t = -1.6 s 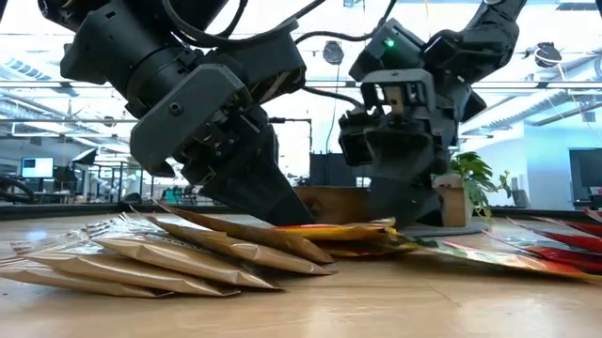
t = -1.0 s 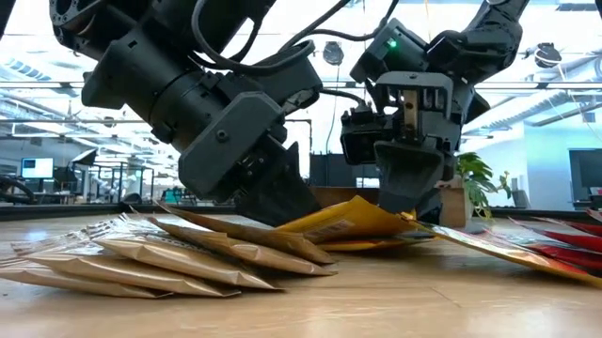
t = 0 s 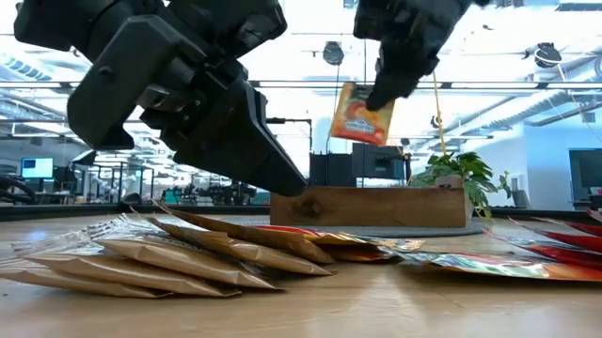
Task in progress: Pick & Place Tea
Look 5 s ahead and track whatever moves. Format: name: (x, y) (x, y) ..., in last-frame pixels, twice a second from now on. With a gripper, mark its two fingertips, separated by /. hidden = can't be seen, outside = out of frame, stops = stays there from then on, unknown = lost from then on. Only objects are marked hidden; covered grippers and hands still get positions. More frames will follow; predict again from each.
yellow tea packet: (363, 114) (363, 144) (363, 175) (362, 188) (360, 191) (361, 199) (361, 199) (361, 199) (359, 192) stops
left gripper: (297, 193)/(305, 188) (291, 199)/(298, 193) (285, 204)/(292, 199) (284, 206)/(290, 201) (261, 186)/(268, 180) (226, 167)/(233, 161) (221, 201)/(228, 196) (218, 216)/(226, 210) (218, 217)/(225, 211) (210, 219)/(218, 214) (198, 224)/(206, 219)
right gripper: (369, 109)/(376, 106) (368, 142)/(375, 139) (368, 175)/(374, 172) (361, 183)/(369, 180) (351, 151)/(360, 149) (354, 127)/(356, 115) (360, 151)/(356, 115) (364, 174)/(358, 126) (355, 182)/(358, 163) (346, 164)/(354, 154) (338, 133)/(348, 113)

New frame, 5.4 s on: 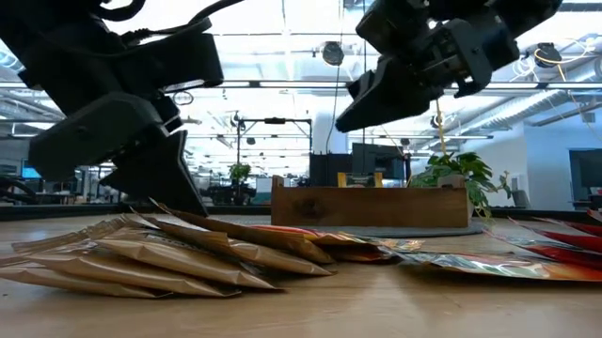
beige tea packet: hidden hidden hidden hidden (229, 224) (236, 220) (241, 224) (248, 226) (250, 227) (245, 227) hidden
left gripper: (201, 225)/(209, 221) (201, 229)/(208, 224) (208, 195)/(215, 190) (194, 203)/(202, 198) (191, 227)/(200, 223) (203, 216)/(214, 210) (220, 220)/(229, 215) (226, 223)/(235, 218) (229, 224)/(238, 219) (226, 222)/(235, 217) (209, 213)/(218, 208)
right gripper: (338, 130)/(346, 86) (318, 175)/(317, 157) (300, 214)/(295, 207) (285, 229)/(279, 224) (281, 231)/(276, 225) (274, 226)/(267, 222) (316, 194)/(310, 188) (299, 214)/(294, 207) (296, 224)/(291, 217) (303, 229)/(298, 221) (305, 231)/(301, 223)

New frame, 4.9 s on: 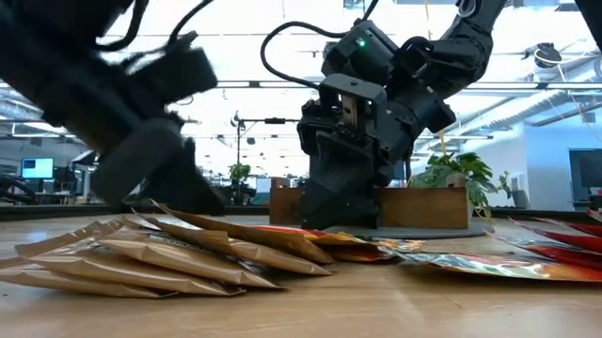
beige tea packet: hidden hidden hidden (251, 229) (251, 229) (265, 219) (271, 174) (276, 121) (287, 120) (302, 154) (309, 181)
left gripper: (215, 214)/(225, 208) (184, 210)/(193, 204) (175, 213)/(184, 207) (199, 226)/(208, 222) (197, 210)/(205, 204) (225, 225)/(233, 219) (205, 217)/(214, 211) (174, 203)/(183, 196) (160, 198)/(169, 190) stops
right gripper: (306, 231)/(301, 223) (304, 230)/(299, 222) (301, 227)/(296, 220) (296, 223)/(292, 215) (293, 222)/(287, 208) (289, 211)/(285, 204) (293, 169)/(292, 164) (299, 120)/(301, 114) (306, 120)/(310, 115) (315, 152)/(318, 147) (318, 171)/(318, 165)

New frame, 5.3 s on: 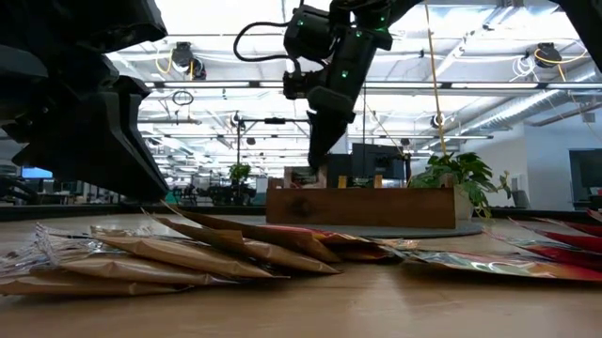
left gripper: (157, 200)/(166, 192) (182, 176)/(191, 170) (205, 185)/(213, 180) (227, 195)/(235, 189) (248, 203)/(256, 197) (262, 203)/(268, 198) (263, 208)/(269, 204) (252, 186)/(259, 181) (326, 168)/(333, 162) (428, 167)/(436, 160) (571, 191)/(581, 183)
right gripper: (313, 172)/(310, 161) (340, 123)/(337, 116) (375, 148)/(372, 142) (410, 174)/(407, 168) (438, 197)/(435, 191) (439, 207)/(435, 202) (434, 207)/(430, 201) (422, 167)/(419, 161) (479, 167)/(453, 139) (514, 167)/(474, 126) outside

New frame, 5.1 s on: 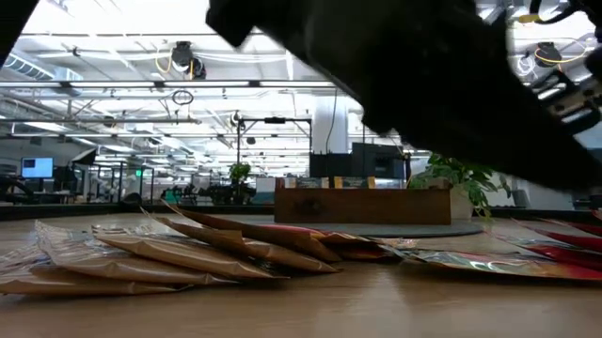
red tea packet: hidden hidden hidden hidden (531, 241) (531, 242) (529, 242) (526, 241) (523, 240) (510, 237) (473, 202)
orange and green tea packet: (503, 266) (503, 266) (449, 255) (391, 244) (352, 237) (350, 236) (347, 236) (344, 236) (343, 236) (338, 235) (335, 235)
stack of red tea packets: (572, 245) (572, 245) (530, 243) (486, 241) (456, 239) (449, 237) (434, 234) (423, 233) (422, 233) (417, 232) (405, 230)
left gripper: (591, 194)/(600, 186) (535, 207)/(545, 196) (527, 209)/(536, 199) (522, 210)/(532, 201) (538, 191)/(549, 182) (541, 197)/(554, 188) (514, 241)/(525, 232) (517, 247)/(528, 238) (517, 247)/(528, 237) (495, 237)/(505, 229) (423, 221)/(432, 215)
right gripper: outside outside outside outside (558, 195)/(547, 186) (507, 216)/(496, 205) (506, 229)/(489, 216) (504, 232)/(485, 219) (504, 231)/(489, 221) (505, 226)/(498, 221) (480, 184)/(474, 179)

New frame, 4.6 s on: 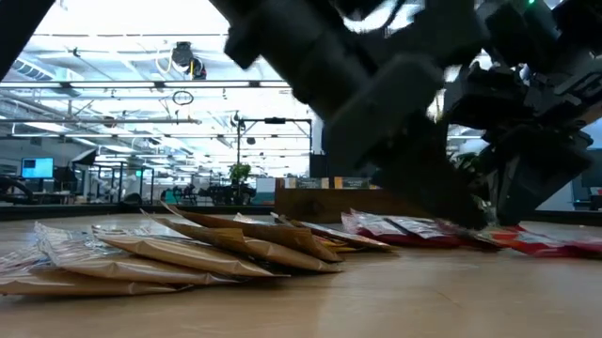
red tea packet: (502, 236) (463, 190) (428, 159) (408, 160) (405, 173) hidden hidden hidden hidden hidden hidden
stack of red tea packets: (414, 231) (402, 230) (395, 229) stops
left gripper: (478, 229)/(486, 223) (403, 218)/(412, 213) (356, 211)/(365, 206) (352, 210)/(360, 206) (340, 205)/(349, 201) (314, 193)/(322, 188) (287, 181)/(296, 176) (267, 201)/(276, 196) (253, 224)/(263, 219) (260, 225)/(269, 220) (266, 226)/(274, 221)
right gripper: (505, 225)/(499, 221) (470, 170)/(465, 164) (439, 135)/(435, 130) (420, 141)/(416, 137) (410, 149)/(406, 146) (399, 140)/(395, 136) (388, 131)/(383, 127) (371, 138)/(372, 115) (353, 151)/(357, 113) (343, 171)/(334, 152) (332, 191)/(310, 191)

